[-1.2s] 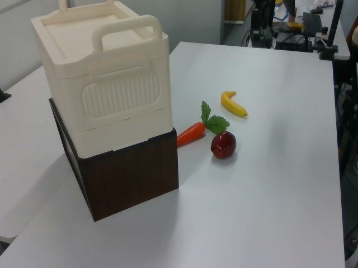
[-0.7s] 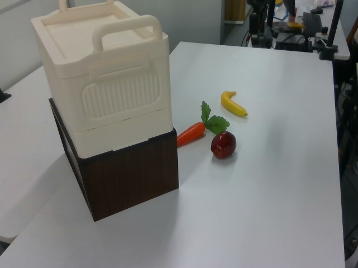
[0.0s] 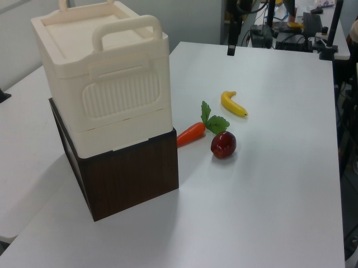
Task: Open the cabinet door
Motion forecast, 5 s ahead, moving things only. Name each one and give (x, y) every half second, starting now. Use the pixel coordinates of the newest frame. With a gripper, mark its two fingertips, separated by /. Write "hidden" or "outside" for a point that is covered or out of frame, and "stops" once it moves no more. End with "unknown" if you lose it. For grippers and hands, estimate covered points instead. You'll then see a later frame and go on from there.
gripper: (232, 44)/(230, 55) (201, 43)/(208, 52) (177, 61)/(189, 73) (168, 68)/(176, 78) (167, 72)/(173, 80) (165, 72)/(168, 77) (167, 73)/(169, 75) (181, 68)/(183, 71) (202, 50)/(210, 59) (199, 30)/(210, 42) (177, 37)/(190, 50)

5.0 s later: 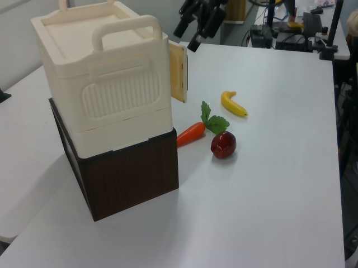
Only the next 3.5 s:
cream plastic cabinet door: (157, 61) (158, 61) (165, 57) (169, 50) (170, 45) (168, 42) stops
gripper: (176, 38)/(189, 51) (174, 48)/(187, 62) (184, 49)/(197, 62) (201, 36)/(207, 50) (212, 32)/(208, 45) (221, 37)/(214, 50) (237, 50)/(230, 62) (256, 44)/(248, 56)

